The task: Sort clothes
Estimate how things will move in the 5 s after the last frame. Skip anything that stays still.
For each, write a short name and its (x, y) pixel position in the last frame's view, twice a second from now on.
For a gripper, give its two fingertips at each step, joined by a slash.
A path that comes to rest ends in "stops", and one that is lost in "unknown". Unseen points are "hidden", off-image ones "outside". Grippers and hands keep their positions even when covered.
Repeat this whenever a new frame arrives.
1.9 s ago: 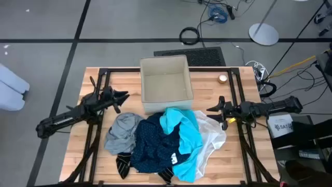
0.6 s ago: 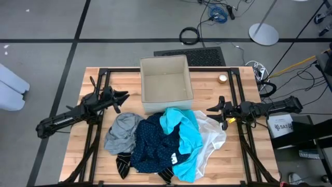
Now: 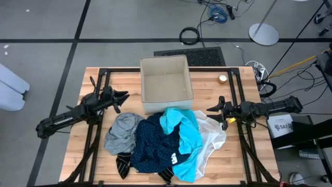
robot's left gripper: (129, 93)/(130, 96) (129, 93)/(130, 96) (129, 93)/(130, 96) (129, 93)/(130, 96) (129, 93)/(130, 96) (129, 93)/(130, 96) (129, 94)/(130, 96) (129, 94)/(130, 96) (126, 92)/(126, 96) (126, 89)/(126, 93) (133, 100)/(134, 105)
robot's right gripper: (206, 115)/(206, 110) (206, 115)/(206, 110) (206, 115)/(206, 110) (207, 115)/(206, 110) (206, 115)/(206, 110) (207, 115)/(206, 110) (207, 115)/(206, 110) (207, 112)/(207, 108) (217, 98)/(217, 94) (218, 95)/(217, 90) (192, 97)/(193, 91)

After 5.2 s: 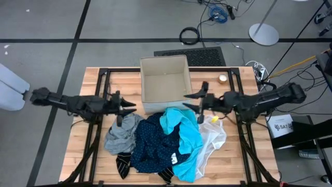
navy dotted garment: (157, 145) (157, 145) (157, 145) (157, 145) (157, 146) (157, 146) (165, 138) (175, 128) (184, 117) (185, 114) (184, 114)
robot's left gripper: (137, 106)/(138, 111) (143, 124)/(143, 129) (146, 127)/(146, 132) (146, 128)/(146, 133) (149, 131)/(149, 136) (149, 131)/(149, 136) (149, 131)/(149, 136) (150, 131)/(149, 136) (150, 134)/(149, 139) (154, 136)/(153, 142) (159, 134)/(158, 142)
robot's right gripper: (182, 103)/(183, 96) (174, 132)/(173, 126) (176, 146)/(176, 140) (171, 148)/(170, 142) (169, 150)/(169, 150) (167, 150)/(167, 150) (170, 121)/(170, 121) (183, 93)/(183, 93) (197, 72)/(197, 72) stops

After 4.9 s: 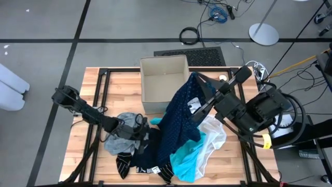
navy dotted garment: (185, 114) (183, 111) (184, 111) (198, 95) (210, 69) (196, 52) (181, 48) (172, 58) (169, 62) (165, 67) (164, 77)
robot's left gripper: (159, 135)/(158, 142) (169, 131)/(169, 141) (176, 132)/(177, 139) (179, 131)/(179, 132) (170, 90)/(170, 90) (165, 50)/(166, 50) (168, 58)/(169, 59) (159, 78)/(159, 79) (153, 74)/(154, 77) (135, 74)/(137, 78) (129, 68)/(131, 71)
robot's right gripper: (196, 71)/(196, 71) (192, 64)/(192, 64) (196, 63)/(196, 63) (218, 43)/(218, 43) outside outside outside outside (179, 4)/(179, 4) (165, 19)/(165, 19) (158, 55)/(158, 55)

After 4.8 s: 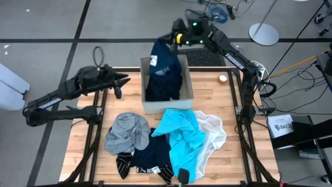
navy dotted garment: (164, 74) (163, 81) (163, 85) stops
robot's left gripper: (129, 75)/(131, 78) (132, 69)/(134, 72) (132, 68)/(134, 71) (131, 67)/(134, 70) (131, 67)/(133, 70) (131, 67)/(133, 70) (132, 67)/(134, 71) (136, 75)/(137, 79) (139, 89)/(139, 94) (167, 117)/(166, 123) (175, 141)/(173, 145)
robot's right gripper: (159, 40)/(159, 40) (166, 75)/(166, 75) (163, 80)/(163, 80) (168, 85)/(168, 84) (167, 84)/(167, 76) (172, 77)/(174, 66) (184, 87)/(185, 77) (188, 122)/(186, 111) (194, 143)/(193, 131) (195, 151)/(195, 141) (191, 157)/(190, 147)

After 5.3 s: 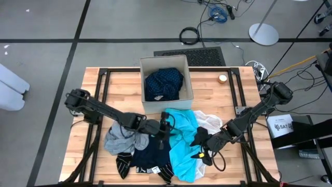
turquoise shorts with white lining: (191, 139) (191, 140) (191, 140) (191, 140) (189, 135) (182, 130) (178, 136) (176, 137) (176, 137) stops
robot's left gripper: (177, 130)/(176, 134) (178, 125)/(177, 129) (178, 123)/(177, 127) (182, 123)/(182, 123) (178, 99)/(178, 99) (165, 106)/(165, 106) (146, 126)/(146, 126) (142, 135)/(142, 135) (142, 135)/(142, 135) (144, 132)/(143, 133) (151, 126)/(150, 134)
robot's right gripper: (191, 157)/(190, 146) (191, 157)/(190, 146) (191, 156)/(190, 145) (191, 156)/(189, 145) (188, 156)/(187, 144) (191, 156)/(190, 146) (197, 143)/(201, 134) (196, 128)/(198, 125) (183, 124)/(183, 124) (178, 136)/(178, 136) (179, 136)/(179, 136)

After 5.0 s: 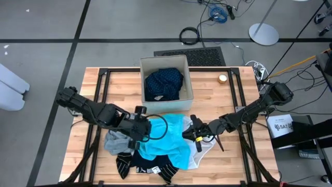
turquoise shorts with white lining: (176, 140) (176, 140) (174, 141) (173, 141) (173, 140) (173, 140) (173, 140) (172, 141) (169, 140) (163, 135) (161, 130)
robot's left gripper: (151, 126)/(150, 134) (156, 141)/(152, 151) (146, 154)/(141, 163) (169, 139)/(168, 149) (171, 134)/(171, 143) (171, 135)/(171, 136) (169, 136)/(169, 136) (167, 134)/(167, 134) (163, 130)/(163, 130) (157, 113)/(157, 113) (155, 106)/(155, 106)
robot's right gripper: (179, 136)/(179, 136) (179, 136)/(179, 136) (179, 136)/(179, 136) (179, 137)/(179, 137) (179, 137)/(179, 137) (179, 137)/(179, 137) (186, 140)/(186, 140) (189, 141)/(189, 141) (188, 142)/(188, 142) (188, 154)/(188, 154) (182, 162)/(181, 156)

